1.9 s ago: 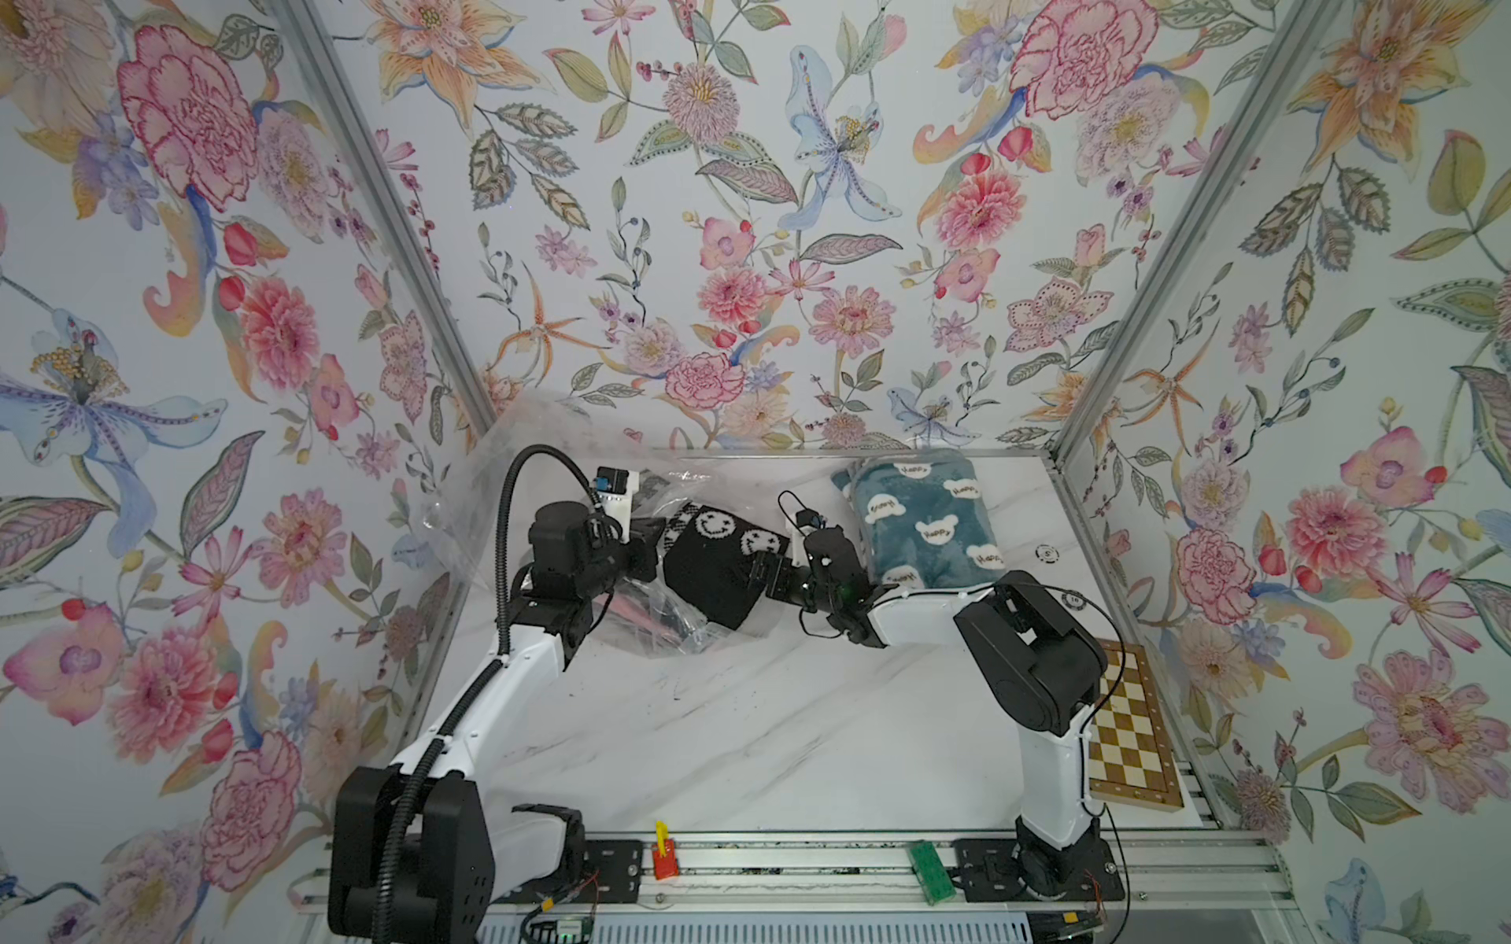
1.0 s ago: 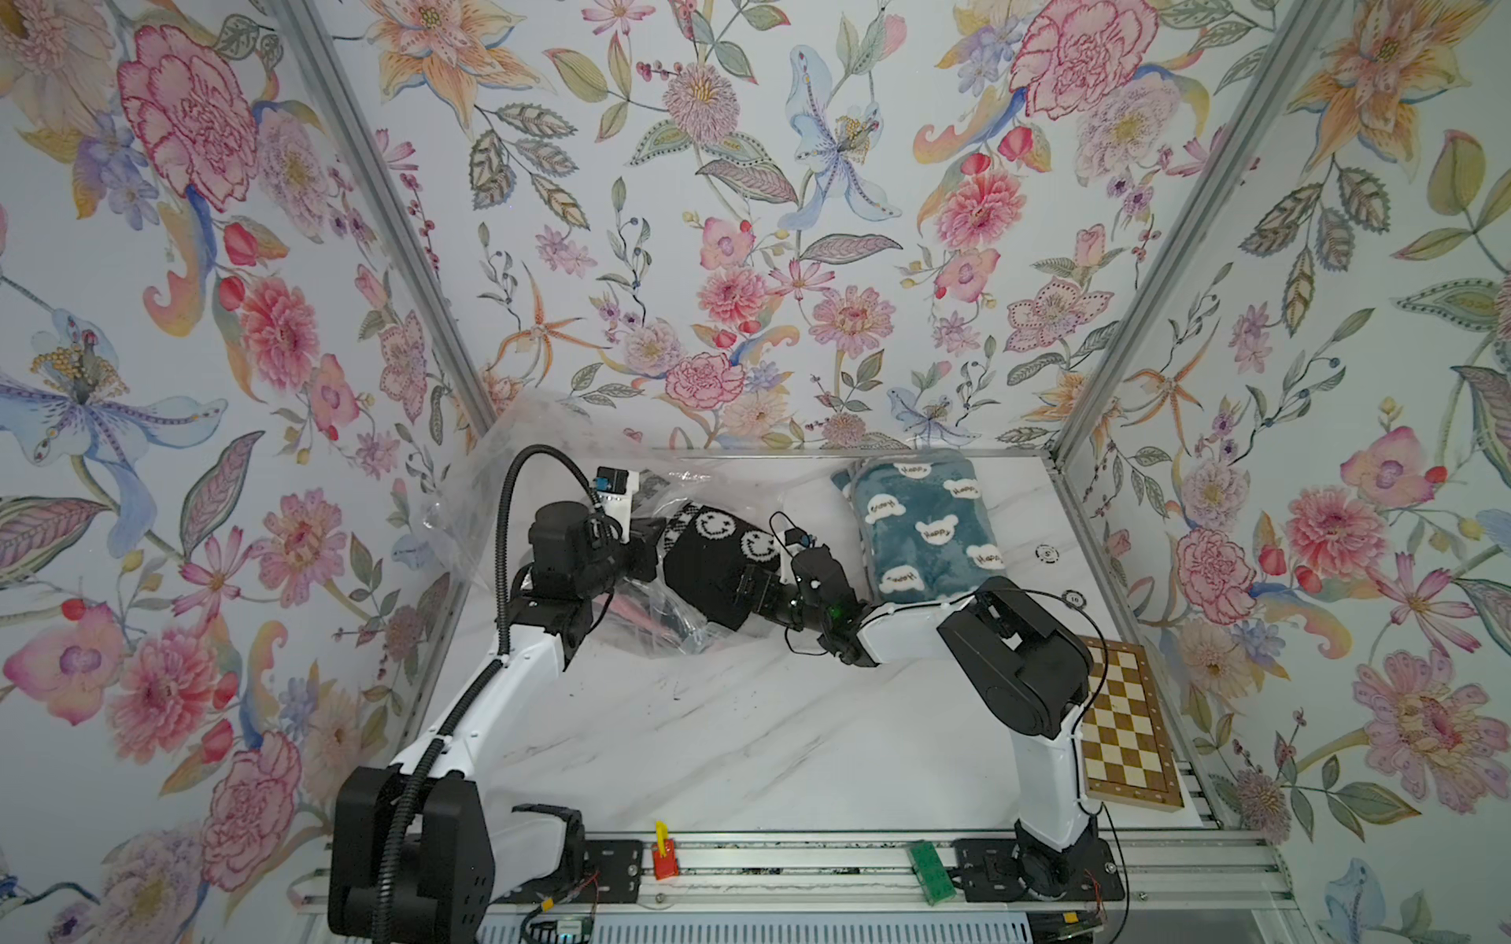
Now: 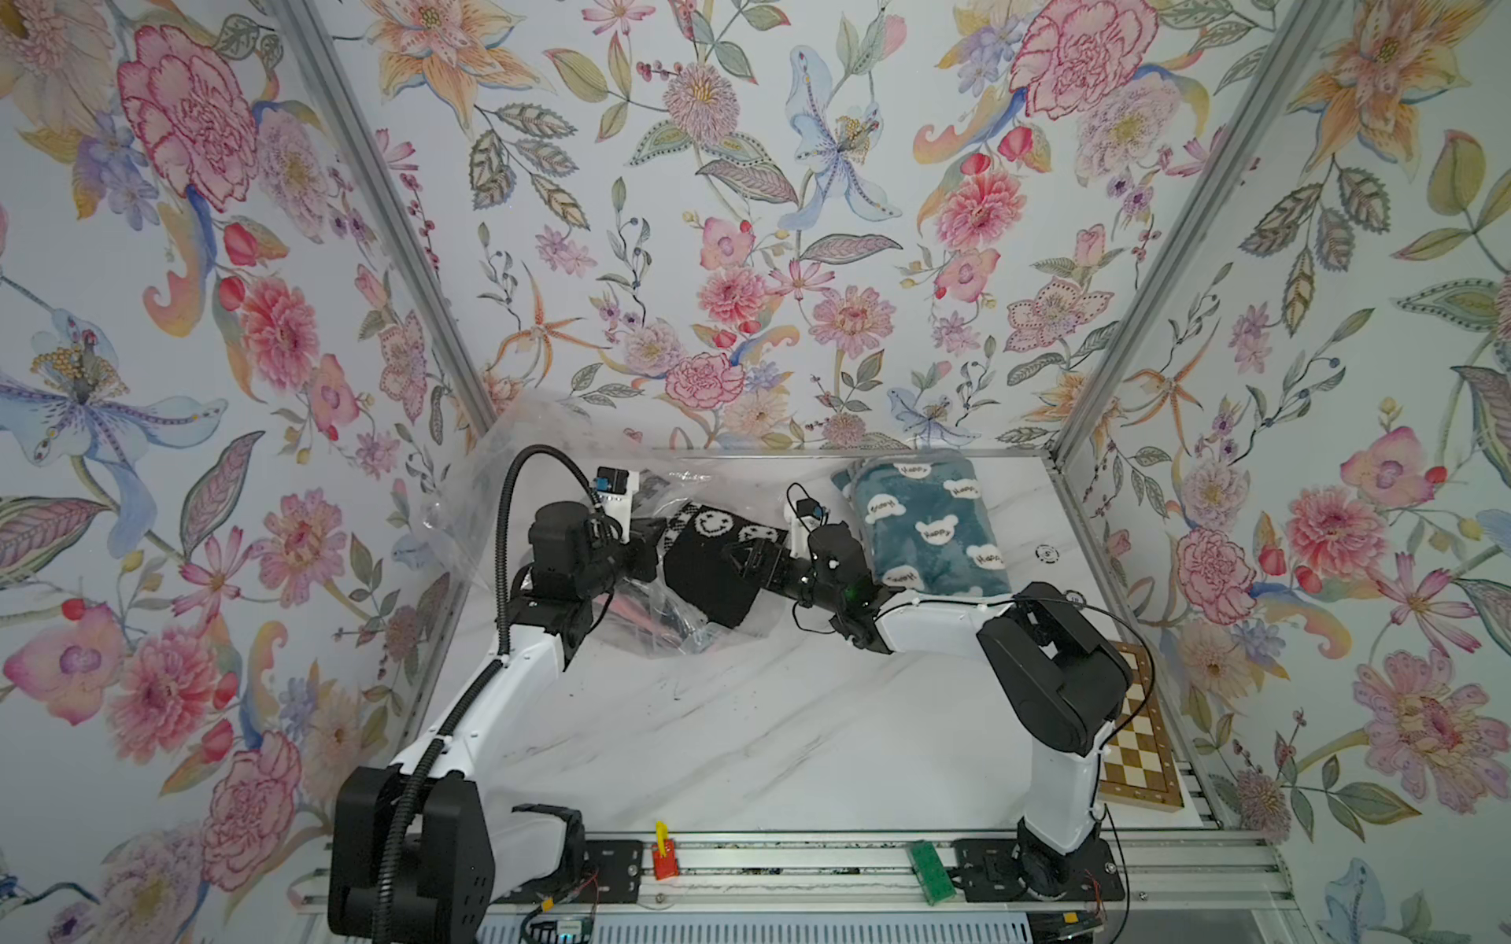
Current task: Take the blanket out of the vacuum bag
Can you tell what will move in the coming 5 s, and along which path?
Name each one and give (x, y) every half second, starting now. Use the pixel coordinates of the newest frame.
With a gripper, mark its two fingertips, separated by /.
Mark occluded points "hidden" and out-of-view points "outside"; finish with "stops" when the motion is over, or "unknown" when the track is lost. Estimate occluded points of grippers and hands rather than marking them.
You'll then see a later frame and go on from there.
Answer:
robot's right gripper: (725, 549)/(759, 563) (737, 558)/(774, 570) (741, 569)/(776, 583) (734, 564)/(766, 580) (724, 546)/(754, 562) (703, 538)/(737, 550) (695, 537)/(729, 548) (707, 540)/(710, 541) (730, 535)/(733, 536) (754, 574)/(756, 576) (754, 564)/(757, 565)

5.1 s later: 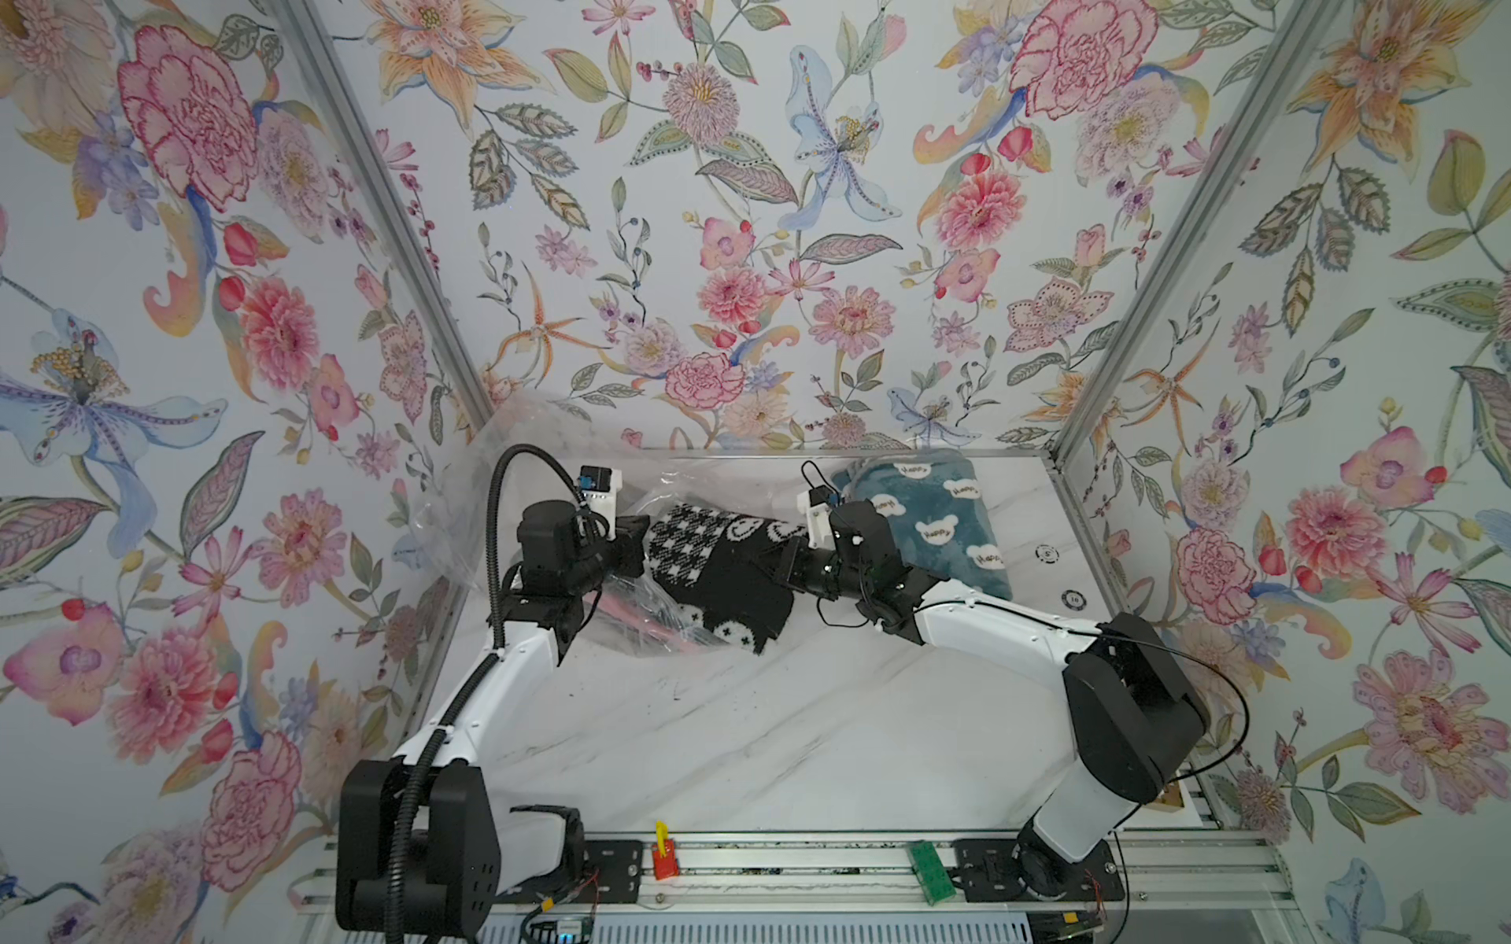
black and white patterned blanket: (722, 571) (741, 581) (770, 585) (829, 581) (849, 536) (856, 472) (869, 408) (862, 404) (876, 413) (894, 439) (911, 468)
robot's right gripper: (753, 558)/(756, 559) (774, 555)/(778, 556) (805, 547)/(809, 549) (845, 536)/(849, 539) (865, 484)/(868, 487) (865, 416)/(868, 420) (895, 360)/(896, 365) (890, 352)/(891, 356) (916, 358)/(916, 363) (947, 368)/(947, 372) (957, 427)/(957, 431)

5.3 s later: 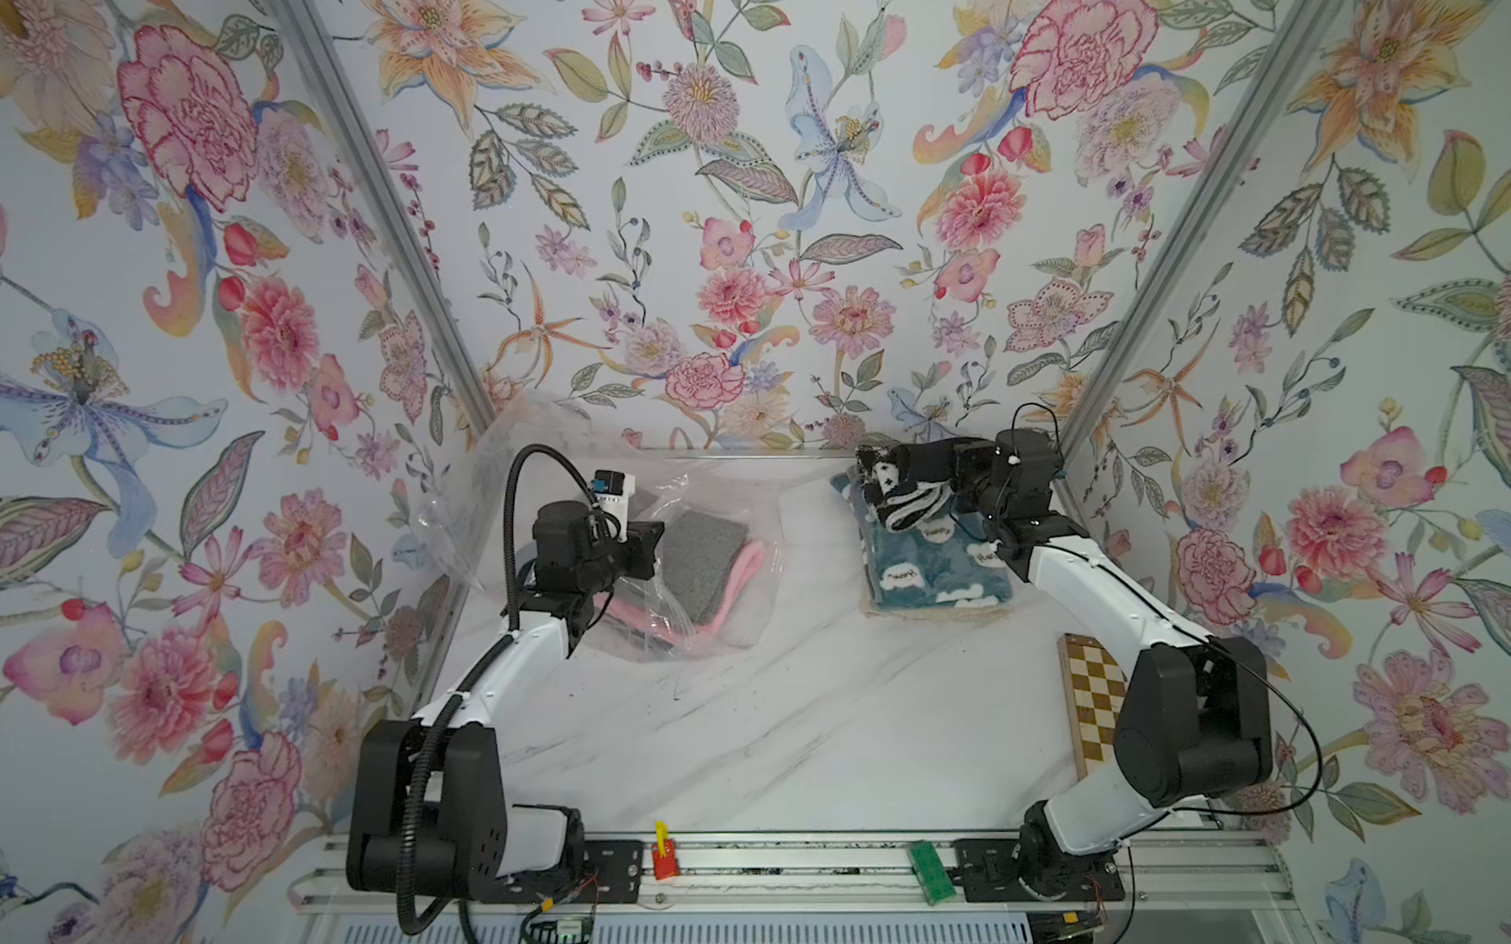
black and white patterned blanket: (921, 484) (918, 503) (923, 519) (929, 531) stops
robot's right gripper: (958, 448)/(957, 452) (959, 485)/(959, 489) (961, 522)/(961, 527) (961, 554)/(965, 584) (978, 554)/(1011, 600) (890, 538)/(948, 543) (897, 545)/(950, 542) (903, 544)/(939, 540) (900, 540)/(927, 537) (913, 535)/(915, 535) (888, 509)/(890, 509)

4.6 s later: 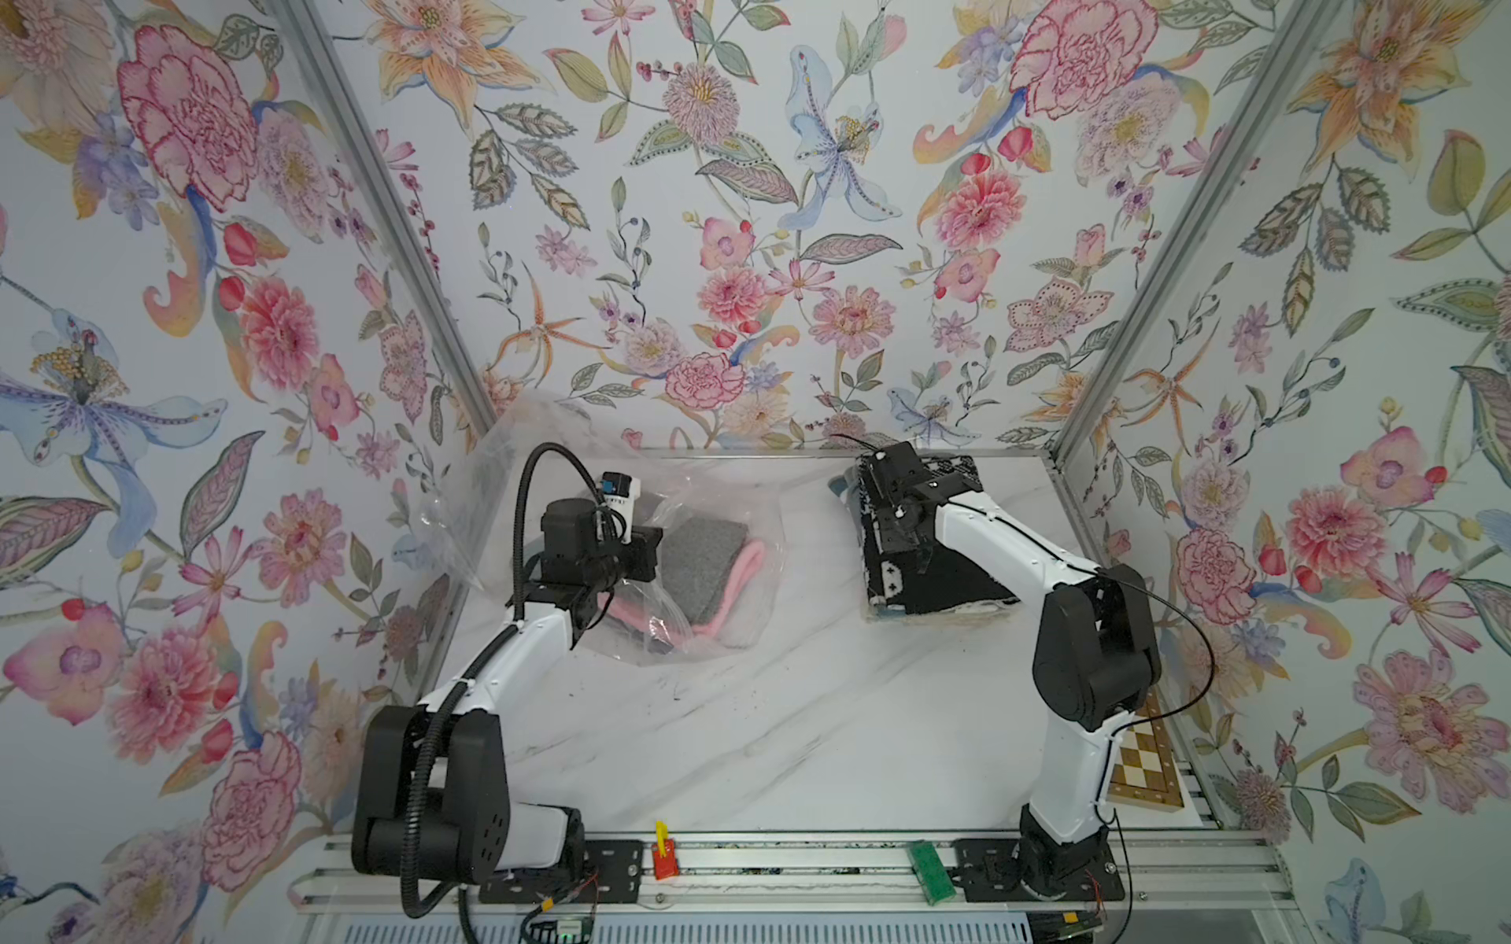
robot's right gripper: (912, 533)/(914, 533) (881, 511)/(883, 511) (863, 535)/(864, 535) (863, 500)/(906, 511) (881, 488)/(911, 513) (883, 480)/(920, 497) (832, 483)/(862, 499) (833, 496)/(865, 512) (860, 553)/(895, 573) (877, 540)/(914, 559) (894, 551)/(931, 576)

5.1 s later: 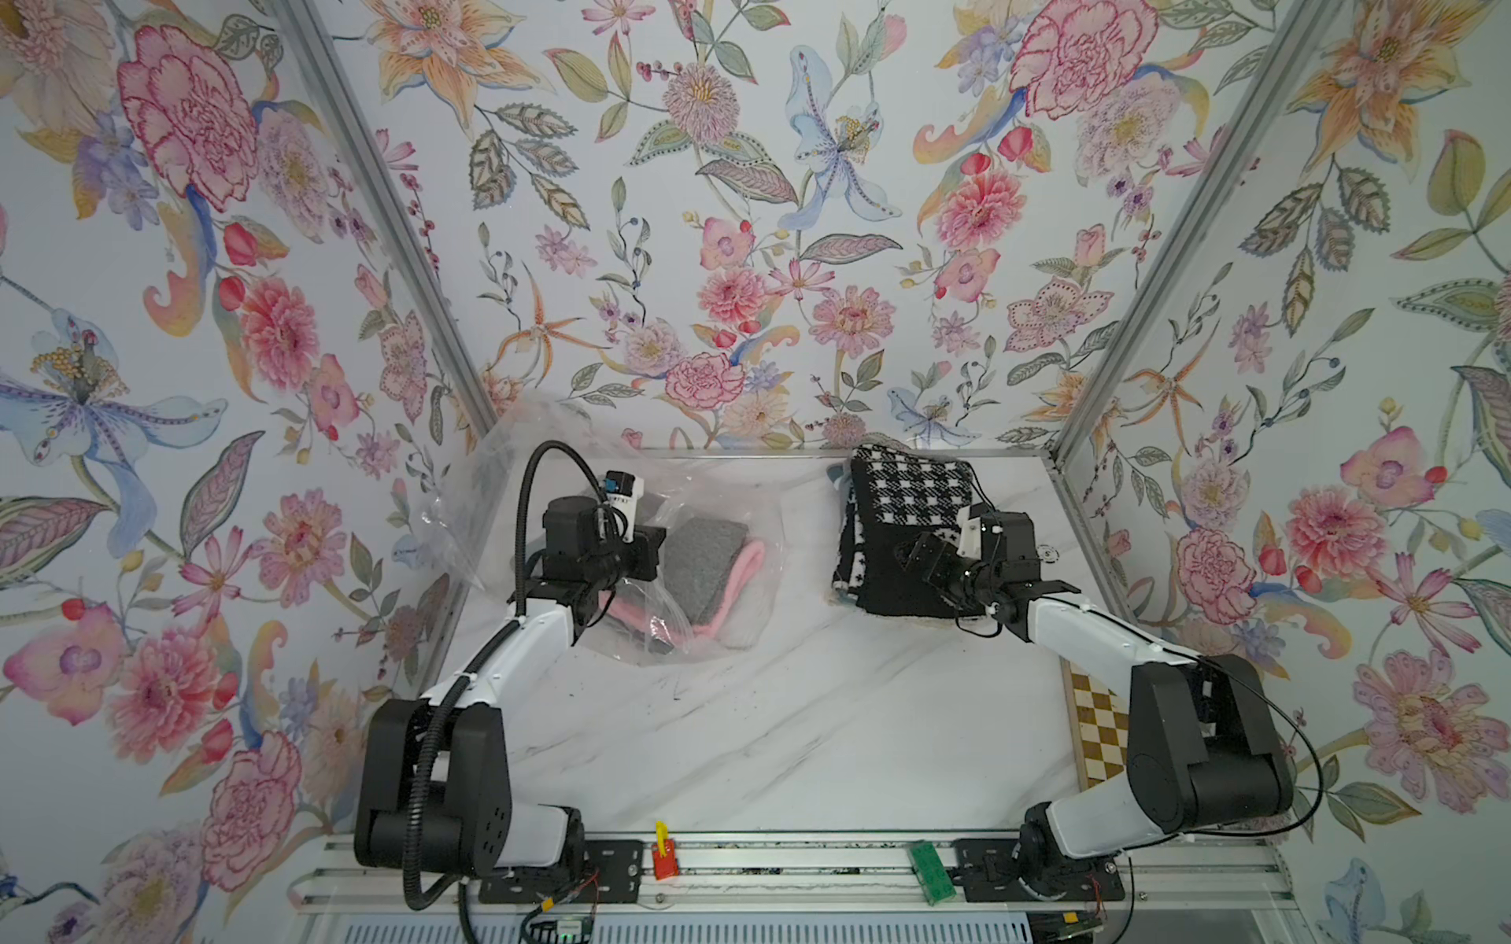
robot's right gripper: (897, 551)/(935, 577) (921, 541)/(966, 567) (912, 537)/(959, 560) (869, 542)/(917, 558) (828, 558)/(877, 566) (744, 590)/(788, 594) (698, 583)/(737, 595) (687, 572)/(725, 585) (696, 573)/(734, 586) (693, 572)/(731, 585) (673, 571)/(712, 582)

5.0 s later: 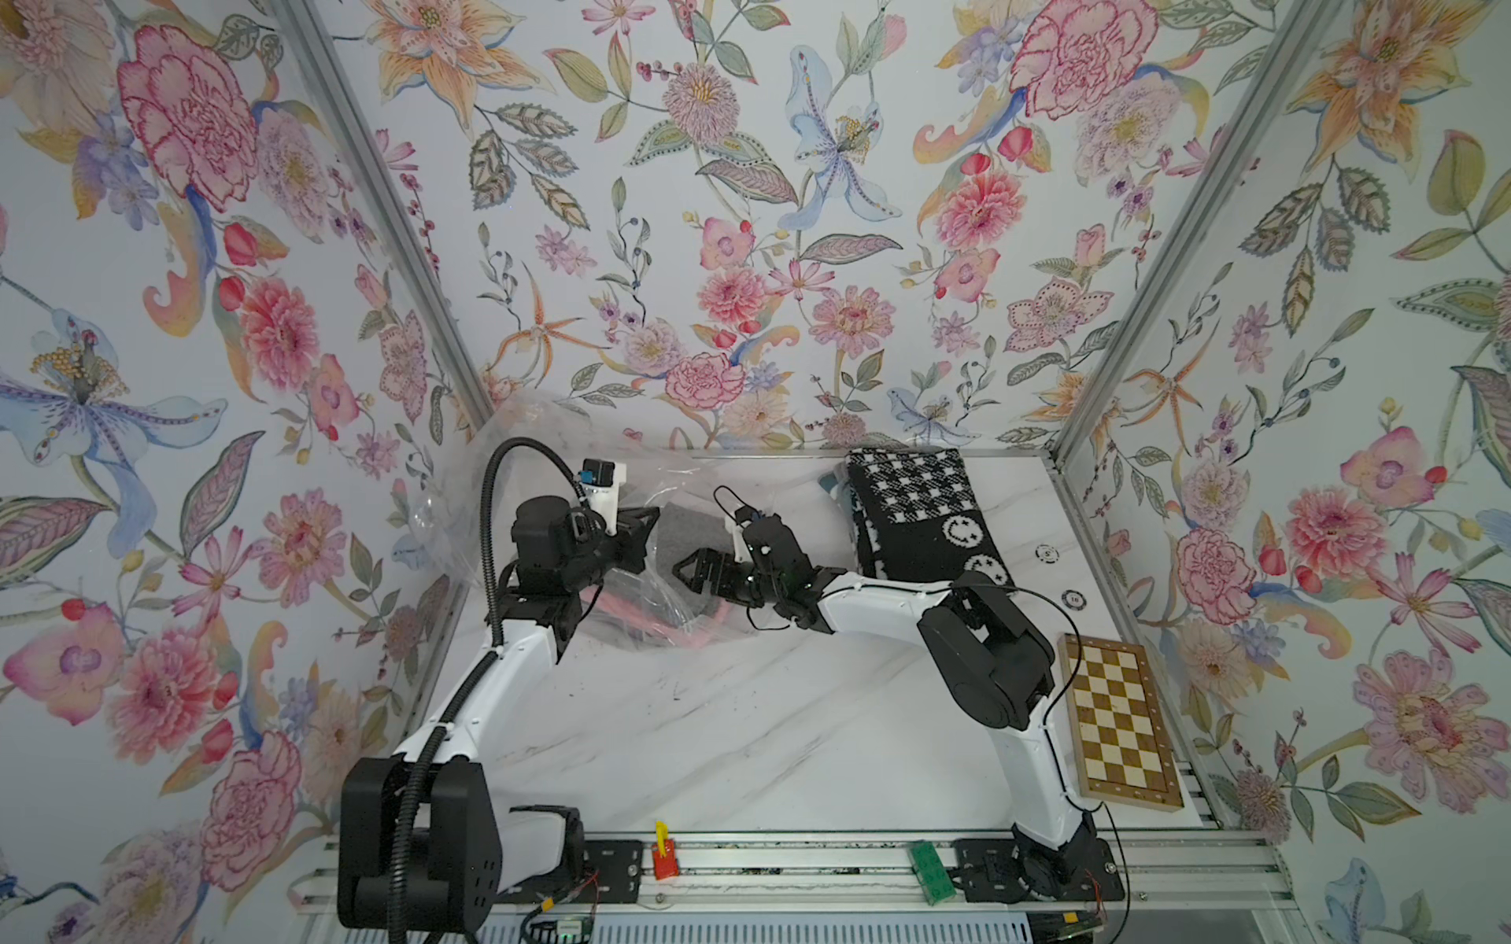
robot's left gripper: (657, 511)/(657, 511) (657, 511)/(657, 511) (652, 509)/(652, 509) (650, 507)/(650, 507) (647, 507)/(647, 507) (645, 506)/(645, 506) (643, 505)/(643, 505) (640, 503)/(640, 503) (633, 501)/(633, 501) stops
robot's right gripper: (673, 571)/(712, 582) (652, 573)/(690, 582) (661, 571)/(674, 575) (658, 553)/(660, 553) (662, 586)/(694, 595) (661, 581)/(694, 592) (650, 573)/(678, 583) (657, 572)/(658, 573) (647, 556)/(649, 556) (668, 553)/(670, 554) (736, 611)/(738, 612)

